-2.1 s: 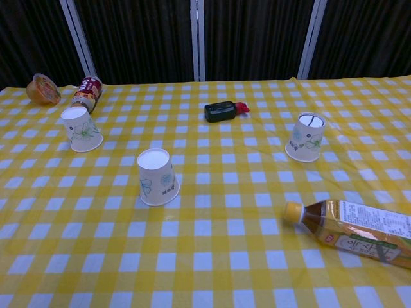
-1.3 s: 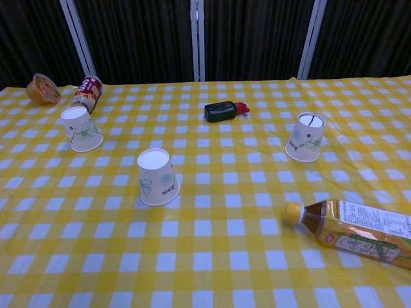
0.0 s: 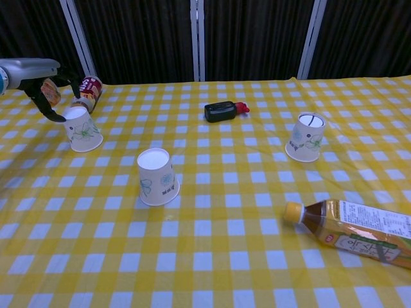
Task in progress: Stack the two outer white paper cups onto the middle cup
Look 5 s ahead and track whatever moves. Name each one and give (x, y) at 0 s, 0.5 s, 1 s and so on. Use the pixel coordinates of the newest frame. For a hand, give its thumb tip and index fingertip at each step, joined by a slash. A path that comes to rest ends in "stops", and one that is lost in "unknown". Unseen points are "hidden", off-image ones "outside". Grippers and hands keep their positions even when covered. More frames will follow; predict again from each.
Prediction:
white paper cup with floral print: (82, 130) (82, 130) (94, 112) (126, 112) (136, 128) (148, 142) (155, 169) stops
left robot hand: (65, 120)/(78, 97) (72, 127)/(85, 108) (83, 108)/(96, 89) (108, 107)/(129, 83) (115, 122)/(142, 98) (126, 138)/(157, 111) (120, 138)/(161, 78) (46, 136)/(70, 64) outside outside outside
right robot hand: outside outside outside outside outside outside outside outside (410, 103)/(389, 55) (344, 108)/(327, 71) (334, 128)/(315, 95)

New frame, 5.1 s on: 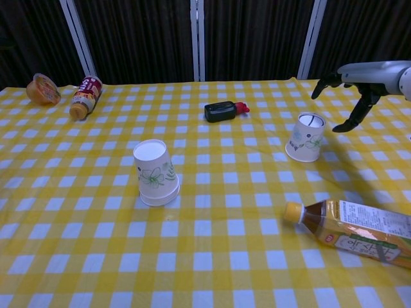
white paper cup with black-marked base: (306, 137) (306, 138) (297, 129) (270, 106) (208, 105) (167, 117) (163, 123) (157, 138) (158, 147) stops
right robot hand: (333, 130)/(313, 98) (323, 139)/(306, 113) (308, 124)/(296, 103) (285, 101)/(269, 75) (225, 101)/(206, 69) (182, 113)/(165, 81) (176, 119)/(161, 89) (170, 130)/(150, 82) (201, 119)/(182, 55) (205, 115)/(188, 44) (192, 120)/(177, 47)

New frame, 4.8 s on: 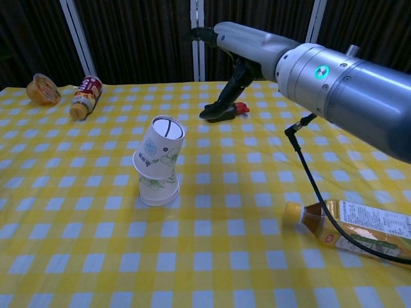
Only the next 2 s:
white paper cup with black-marked base: (159, 148) (158, 148) (157, 155) (156, 167) (156, 167)
right robot hand: (200, 116)/(184, 40) (178, 125)/(165, 53) (154, 130)/(144, 58) (161, 122)/(152, 47) (202, 103)/(191, 26)

